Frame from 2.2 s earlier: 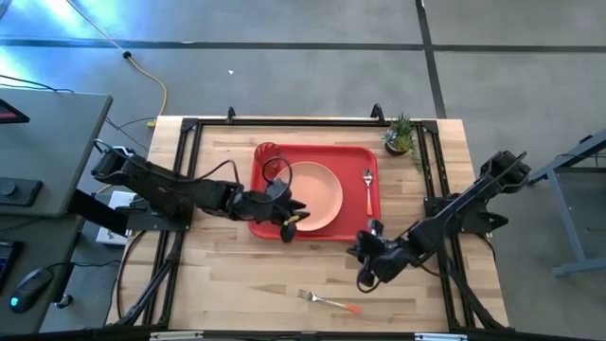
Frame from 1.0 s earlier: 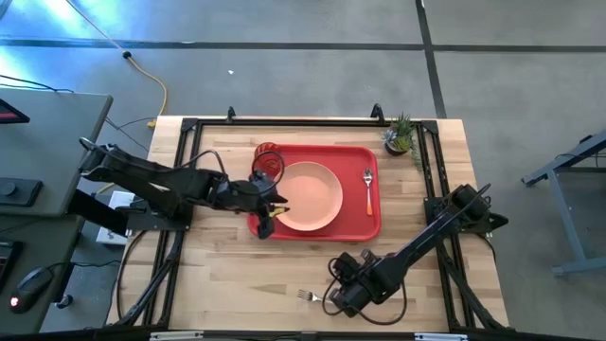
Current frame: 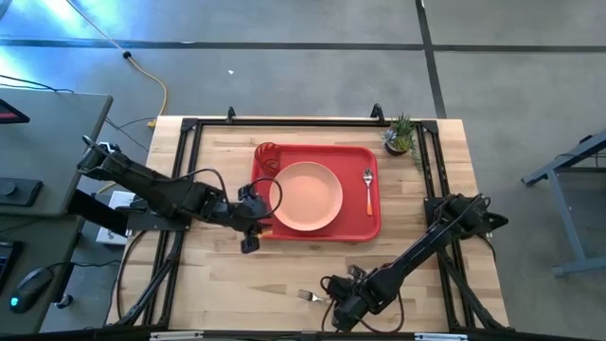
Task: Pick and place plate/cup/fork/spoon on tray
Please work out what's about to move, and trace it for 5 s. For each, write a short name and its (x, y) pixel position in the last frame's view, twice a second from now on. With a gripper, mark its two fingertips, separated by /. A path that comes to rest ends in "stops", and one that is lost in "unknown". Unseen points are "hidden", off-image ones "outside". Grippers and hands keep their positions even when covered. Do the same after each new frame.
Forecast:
fork with orange handle: (329, 301) (329, 301) (329, 301) (329, 301) (329, 299) (331, 294) (336, 283) (340, 274) stops
robot's left gripper: (271, 218)/(271, 224) (271, 218)/(272, 224) (267, 232)/(269, 237) (265, 241)/(268, 246) (263, 243)/(266, 247) (264, 241)/(267, 245) (264, 241)/(267, 245) (264, 239)/(267, 243) (265, 239)/(268, 243) (269, 242)/(272, 246) (270, 240)/(273, 245)
robot's right gripper: (334, 305)/(337, 296) (331, 299)/(331, 288) (331, 313)/(328, 300) (329, 305)/(326, 292) (327, 301)/(326, 288) (328, 297)/(328, 283) (337, 276)/(341, 263) (320, 308)/(318, 294) (326, 319)/(321, 306) (322, 321)/(316, 309) (325, 288)/(324, 275)

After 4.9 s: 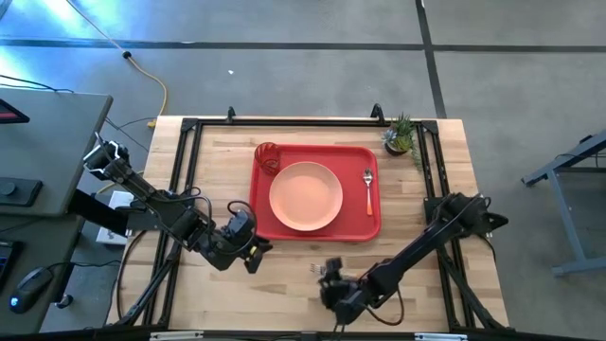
fork with orange handle: (340, 274) (340, 274) (347, 273) (355, 272) (367, 257) (376, 234) (371, 201) (363, 194) (358, 195) stops
robot's left gripper: (269, 242)/(272, 247) (273, 232)/(276, 236) (275, 230)/(278, 234) (288, 215)/(291, 218) (299, 202)/(302, 205) (303, 186)/(306, 190) (304, 160)/(307, 164) (290, 123)/(294, 128) (273, 101)/(276, 106) (248, 101)/(248, 102) (230, 118)/(230, 118)
robot's right gripper: (320, 298)/(318, 285) (338, 275)/(339, 263) (337, 279)/(338, 276) (347, 271)/(347, 271) (360, 256)/(360, 256) (368, 227)/(368, 227) (368, 188)/(368, 188) (363, 182)/(363, 182) (354, 189)/(357, 189) (352, 178)/(357, 176) (378, 185)/(378, 184)

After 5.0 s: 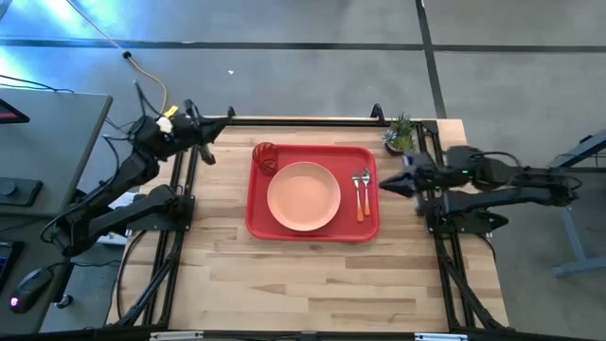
robot's left gripper: (230, 118)/(230, 118) (229, 142)/(229, 142) (223, 153)/(223, 153) (222, 162)/(222, 162) (227, 171)/(227, 171) (231, 171)/(231, 171) (233, 174)/(233, 174) (233, 171)/(233, 171) (231, 176)/(231, 176) (237, 189)/(237, 189) (241, 190)/(241, 190)
robot's right gripper: (378, 185)/(378, 184) (403, 196)/(403, 196) (412, 198)/(412, 198) (399, 202)/(399, 202) (386, 204)/(386, 204) (388, 206)/(388, 206) (390, 210)/(390, 210) (387, 207)/(387, 207) stops

